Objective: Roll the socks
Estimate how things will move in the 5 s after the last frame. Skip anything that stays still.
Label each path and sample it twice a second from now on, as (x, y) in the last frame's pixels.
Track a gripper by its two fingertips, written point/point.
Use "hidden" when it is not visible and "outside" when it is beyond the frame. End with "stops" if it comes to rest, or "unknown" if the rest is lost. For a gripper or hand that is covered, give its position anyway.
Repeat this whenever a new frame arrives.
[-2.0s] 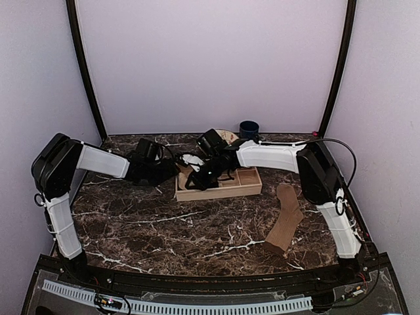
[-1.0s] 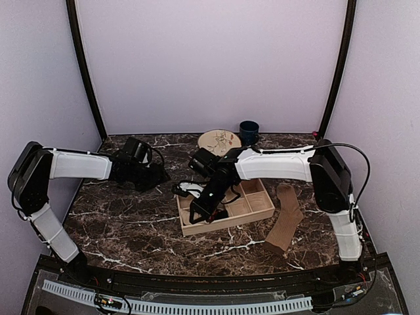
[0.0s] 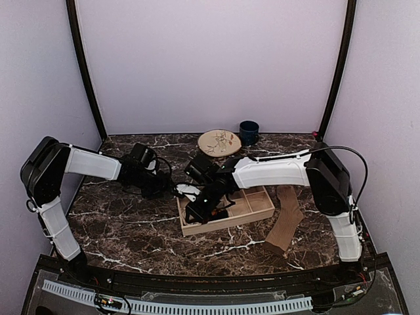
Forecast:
robot's right gripper: (188, 222)/(190, 220) (186, 223)/(192, 216) (188, 220)/(195, 212) (188, 220)/(197, 209) (189, 213)/(199, 200) (199, 206)/(201, 204) (200, 210)/(201, 210) (202, 214)/(202, 214) (203, 220)/(204, 220) (199, 220)/(199, 220) (195, 223)/(195, 222)

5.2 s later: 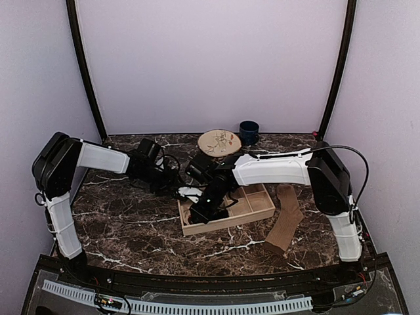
wooden compartment tray: (225, 206) (239, 200) (242, 198) stops
rolled beige sock: (195, 217) (208, 208) (209, 205) stops
rolled black and red sock: (217, 213) (230, 205) (232, 202) stops
robot's right gripper: (194, 223)/(195, 222) (211, 213)/(212, 212) (214, 201)/(216, 199) (207, 196)/(209, 194) (212, 211)/(214, 209) (207, 198)/(212, 193) (208, 178)/(219, 169) (228, 171)/(244, 163) (260, 183)/(277, 178) (274, 190)/(292, 186) (274, 192)/(287, 190)

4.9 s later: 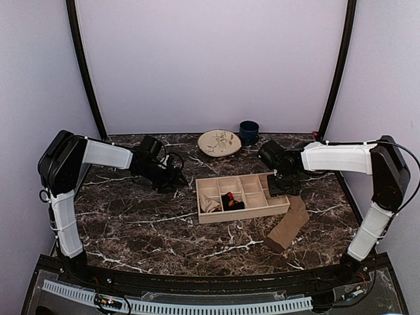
wooden compartment tray: (242, 198) (242, 198) (234, 192) (220, 184) (214, 181) stops
rolled beige sock: (209, 205) (209, 205) (201, 197) (188, 188) (182, 186) stops
rolled black and red sock: (232, 202) (232, 202) (224, 196) (209, 188) (203, 184) stops
robot's left gripper: (176, 190)/(187, 184) (173, 191)/(185, 185) (170, 191)/(181, 185) (163, 188)/(175, 182) (155, 179)/(168, 174) (143, 151)/(161, 147) (138, 142)/(158, 135) (143, 149)/(163, 145) (150, 155)/(172, 152) (155, 154)/(176, 151) (154, 154)/(175, 152)
robot's right gripper: (275, 191)/(288, 189) (273, 193)/(286, 191) (276, 195)/(278, 194) (256, 182)/(258, 182) (248, 179)/(259, 177) (249, 137)/(276, 136) (271, 114)/(294, 117) (255, 184)/(277, 176) (267, 233)/(286, 222) (272, 245)/(290, 234) (271, 247)/(287, 237)

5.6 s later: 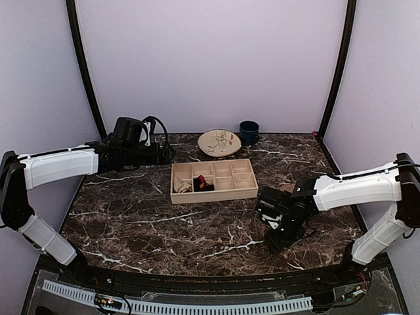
long brown sock: (290, 219) (289, 219) (286, 219) (273, 222) (271, 224) stops
robot's left gripper: (154, 154)/(175, 153) (153, 154)/(174, 152) (153, 155)/(175, 153) (163, 164)/(181, 165) (189, 180)/(202, 189) (203, 189)/(214, 202) (215, 195)/(225, 213) (224, 205)/(233, 223) (229, 216)/(236, 231) (241, 230)/(243, 234) (246, 237)/(247, 241)
robot's right gripper: (271, 252)/(284, 243) (276, 253)/(281, 249) (270, 248)/(271, 247) (244, 247)/(245, 246) (243, 247)/(244, 247) (248, 252)/(249, 252) (252, 251)/(254, 252) stops

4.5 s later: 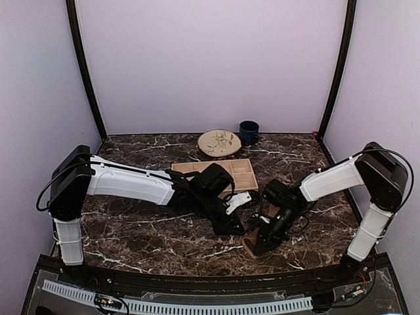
robot's left gripper: (243, 230)/(244, 234) (246, 239)/(247, 242) (248, 246)/(249, 248) (249, 245)/(250, 247) (253, 244)/(253, 245) (255, 243)/(255, 244) (255, 242)/(255, 242) (252, 238)/(252, 238) (250, 238)/(250, 238) stops
robot's right gripper: (255, 253)/(256, 253) (255, 253)/(256, 254) (255, 253)/(257, 254) (254, 252)/(258, 253) (256, 251)/(262, 252) (268, 240)/(275, 240) (277, 217)/(284, 216) (266, 224)/(274, 220) (258, 243)/(268, 236) (250, 251)/(262, 241) (247, 250)/(259, 240)

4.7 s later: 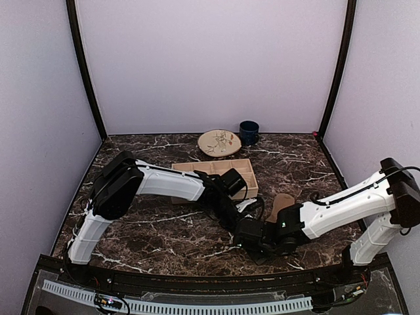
robot's left gripper: (249, 238)/(249, 238) (248, 239)/(248, 239) (248, 239)/(248, 239) (247, 238)/(247, 238) (244, 236)/(247, 236) (238, 226)/(243, 227) (227, 214)/(232, 215) (232, 214)/(235, 216) (243, 216)/(246, 218) (250, 216)/(253, 219) (257, 218)/(259, 221)
robot's right gripper: (250, 252)/(261, 242) (245, 248)/(256, 240) (248, 249)/(260, 240) (250, 248)/(257, 242) (250, 245)/(250, 245) (247, 245)/(248, 244) (254, 257)/(255, 257) (260, 248)/(261, 249) (263, 245)/(264, 245) (272, 246)/(273, 247) (277, 242)/(278, 242)

